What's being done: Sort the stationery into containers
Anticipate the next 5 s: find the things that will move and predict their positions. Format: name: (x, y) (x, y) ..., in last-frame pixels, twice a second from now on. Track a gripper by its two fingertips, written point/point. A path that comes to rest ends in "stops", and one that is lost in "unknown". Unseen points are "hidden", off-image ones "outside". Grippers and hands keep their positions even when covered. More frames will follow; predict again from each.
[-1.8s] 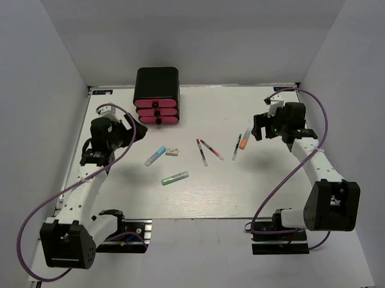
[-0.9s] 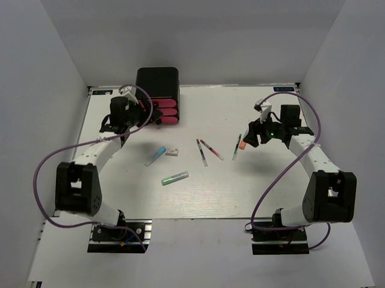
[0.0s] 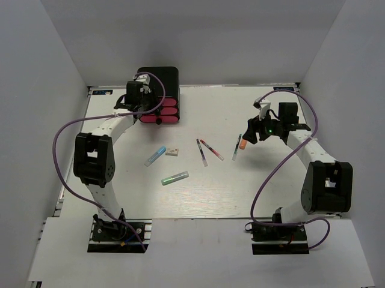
pink top drawer: (155, 103) (155, 107) (155, 110) stops
orange highlighter: (245, 139) (245, 139) (245, 139) (245, 139) (246, 140) (246, 139) (230, 124) (187, 94) (167, 92) (157, 104) (152, 111)
robot's left gripper: (154, 109)/(161, 107) (155, 109)/(161, 108) (151, 121)/(163, 119) (145, 122)/(161, 120) (136, 139)/(153, 135) (136, 153)/(152, 148) (138, 157)/(154, 153) (139, 160)/(154, 157) (139, 157)/(154, 154) (144, 157)/(157, 156) (150, 153)/(160, 154)
robot's right gripper: (243, 137)/(252, 130) (243, 137)/(252, 130) (242, 138)/(251, 133) (246, 138)/(254, 135) (244, 133)/(252, 131) (244, 137)/(248, 137) (227, 121)/(230, 119) (181, 95)/(182, 91) (153, 91)/(154, 86) (152, 101)/(154, 91) (172, 98)/(177, 83)

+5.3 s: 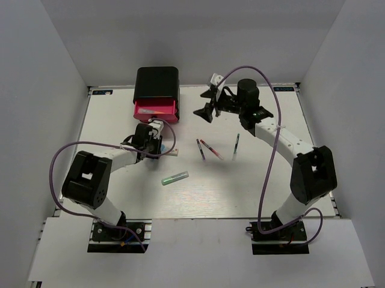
blue highlighter: (155, 154) (155, 148) (158, 113) (159, 100) hidden (156, 111) stops
green highlighter: (175, 178) (175, 178) (175, 178) (175, 178) (175, 178) (175, 178) (175, 178) (175, 178) (177, 179) (172, 138) (158, 112)
robot's left gripper: (155, 152)/(160, 154) (155, 147)/(159, 148) (160, 112)/(164, 113) (160, 92)/(164, 95) (158, 99)/(161, 102) (151, 92)/(164, 102) (129, 93)/(147, 96) (128, 153)/(143, 146) (133, 162)/(145, 151) (136, 162)/(148, 150) (139, 160)/(150, 148)
robot's right gripper: (193, 112)/(200, 96) (207, 138)/(208, 133) (207, 148)/(207, 142) (209, 158)/(208, 152) (209, 158)/(208, 152) (208, 163)/(205, 151) (192, 170)/(186, 158) (181, 179)/(176, 168) (180, 179)/(178, 175) (179, 138)/(178, 133) (163, 115)/(164, 110)

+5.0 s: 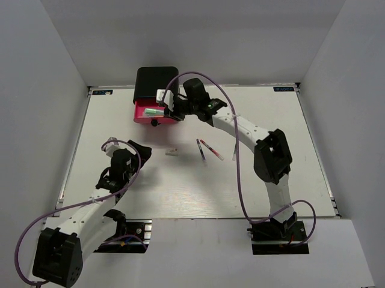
pink top drawer: (155, 113) (155, 114) (155, 115) (155, 110) (155, 106) (155, 102) stops
blue highlighter: (157, 113) (157, 115) (157, 118) (157, 110) (157, 104) hidden hidden hidden hidden hidden hidden
green highlighter: (158, 112) (154, 110) (153, 111) (153, 105) hidden hidden hidden hidden hidden hidden hidden
robot's left gripper: (139, 160)/(150, 149) (141, 158)/(153, 147) (149, 140)/(159, 133) (150, 124)/(162, 117) (152, 116)/(164, 109) (151, 110)/(163, 102) (153, 117)/(162, 112) (155, 113)/(164, 109) (155, 111)/(161, 110) (154, 124)/(159, 122) (151, 128)/(163, 125)
robot's right gripper: (164, 116)/(164, 111) (158, 112)/(160, 100) (170, 105)/(172, 97) (199, 121)/(202, 113) (213, 124)/(217, 117) (217, 127)/(221, 121) (218, 131)/(221, 125) (220, 131)/(224, 125) (220, 131)/(224, 125) (219, 134)/(223, 127) (212, 153)/(214, 136)

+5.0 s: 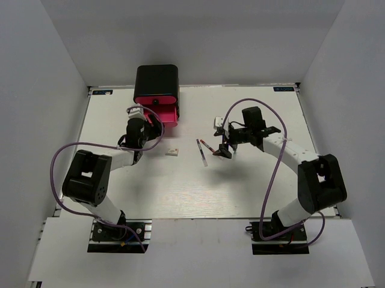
pink middle drawer: (157, 116) (157, 117) (157, 117) (157, 117) (157, 117) (157, 117) (157, 117) (157, 113) (157, 109) stops
small white eraser: (172, 152) (172, 152) (172, 152) (171, 149) (162, 121) hidden (167, 116) (167, 112) hidden hidden hidden
robot's left gripper: (151, 128)/(163, 125) (140, 142)/(153, 137) (133, 158)/(144, 150) (135, 161)/(145, 153) (138, 161)/(148, 152) (139, 158)/(149, 150) (152, 137)/(155, 135) (155, 120)/(162, 114) (156, 114)/(165, 107) (158, 110)/(166, 104) (159, 127)/(167, 122)
robot's right gripper: (212, 153)/(214, 136) (188, 159)/(187, 145) (175, 160)/(176, 147) (174, 157)/(174, 152) (164, 123)/(165, 116) (163, 119)/(165, 108) (183, 109)/(183, 109) (207, 121)/(207, 121) (214, 122)/(214, 122) (217, 124)/(217, 124) (218, 125)/(218, 125)

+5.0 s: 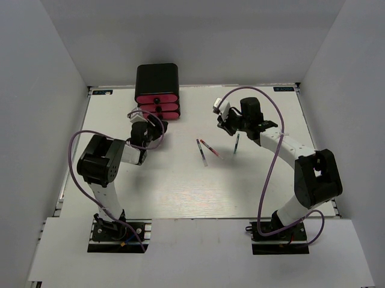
red pen: (212, 150) (212, 150) (212, 150) (212, 150) (212, 150) (212, 150) (210, 150) (197, 133) (166, 119) (162, 120) hidden
purple pen: (202, 152) (202, 152) (202, 152) (202, 152) (202, 152) (202, 152) (194, 160) stops
robot's left gripper: (159, 127)/(167, 122) (154, 118)/(165, 113) (154, 121)/(164, 117) (158, 120)/(163, 118) (155, 133)/(163, 130) (148, 137)/(161, 133) (136, 153)/(147, 144) (143, 159)/(155, 150) (146, 160)/(158, 155) (149, 161)/(161, 158) (151, 154)/(163, 153)
robot's right gripper: (218, 125)/(218, 125) (219, 125)/(219, 125) (220, 124)/(220, 124) (221, 126)/(221, 126) (217, 134)/(222, 124) (212, 151)/(214, 145) (209, 151)/(210, 150) (201, 138)/(202, 137) (165, 122)/(165, 121) (161, 122)/(162, 121) (158, 118)/(159, 111)

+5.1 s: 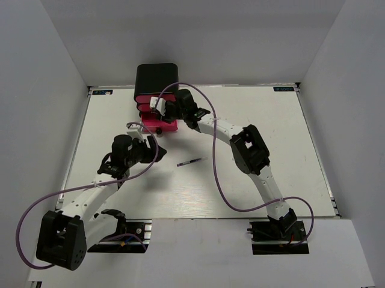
purple pen: (192, 161) (192, 161) (192, 161) (190, 159) (177, 142) hidden hidden hidden hidden hidden hidden
green pen: hidden (236, 147) (236, 147) (236, 147) (236, 147) (236, 147) (236, 147) (236, 147) (236, 147) (235, 147) (223, 146)
robot's left gripper: (155, 151)/(166, 151) (177, 154)/(185, 160) (192, 153)/(198, 161) (194, 156)/(195, 157) (180, 138)/(180, 138) (172, 114)/(172, 115) (167, 112)/(167, 112) (162, 105)/(167, 112) (153, 97)/(171, 106) (147, 132)/(165, 134) (144, 153)/(160, 148)
robot's right gripper: (157, 117)/(159, 109) (198, 118)/(198, 118) (225, 139)/(228, 135) (226, 139)/(234, 129) (227, 145)/(236, 133) (227, 146)/(236, 133) (228, 147)/(237, 134) (231, 143)/(242, 131) (237, 142)/(243, 139) (234, 147)/(241, 144) (219, 144)/(219, 143)

